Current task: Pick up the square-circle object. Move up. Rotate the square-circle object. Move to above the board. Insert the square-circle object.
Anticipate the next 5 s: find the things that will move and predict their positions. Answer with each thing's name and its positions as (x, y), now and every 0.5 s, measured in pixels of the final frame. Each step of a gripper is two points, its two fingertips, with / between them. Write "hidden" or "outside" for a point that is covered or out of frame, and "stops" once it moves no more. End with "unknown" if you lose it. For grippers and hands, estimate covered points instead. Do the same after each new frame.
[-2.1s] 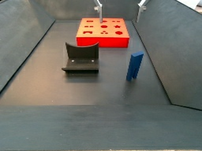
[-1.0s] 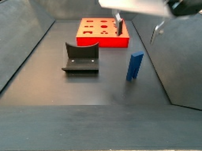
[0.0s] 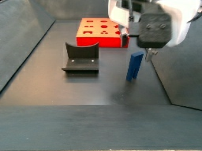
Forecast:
blue two-pronged square-circle peg: (135, 66) (135, 66) (134, 66) (134, 64) (135, 62) (136, 55) (135, 37) (134, 18) (133, 3) stops
gripper: (124, 47)/(146, 59) (125, 53)/(144, 67) (125, 58)/(142, 72) (131, 60)/(139, 66) (130, 58)/(137, 64) (131, 52)/(138, 58) (130, 37)/(137, 42) (127, 12)/(135, 16) outside outside/(139, 0) outside

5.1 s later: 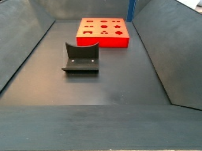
blue two-pronged square-circle peg: (132, 4) (131, 10) (131, 16) (130, 25) (127, 40) (126, 50) (126, 52) stops
gripper: outside outside (126, 5)/(139, 5) (124, 25)/(135, 25) (121, 40)/(132, 40) (116, 51)/(134, 51) (114, 42)/(138, 42) (116, 30)/(141, 30) (117, 28)/(141, 33) (119, 27)/(140, 34) (121, 26)/(137, 36)

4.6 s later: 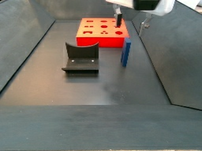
blue two-pronged square-circle peg: (126, 52) (126, 52) (126, 52) (126, 52) (123, 46) (119, 37) (115, 25) (115, 2) hidden hidden hidden
gripper: (119, 27)/(139, 35) (122, 26)/(136, 36) (126, 25)/(132, 36) (126, 32)/(130, 43) (124, 45)/(128, 57) (119, 40)/(121, 45) (115, 22)/(116, 25) outside/(117, 0) outside outside outside

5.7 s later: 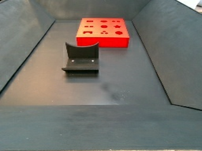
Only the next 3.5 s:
blue two-pronged square-circle peg: hidden hidden (116, 2) (116, 4) (116, 9) (116, 12) (117, 13) (119, 14)
gripper: outside outside outside (111, 5)/(118, 5) (110, 11)/(117, 10) (113, 10)/(120, 10) (111, 10)/(118, 10) (114, 11)/(121, 11)

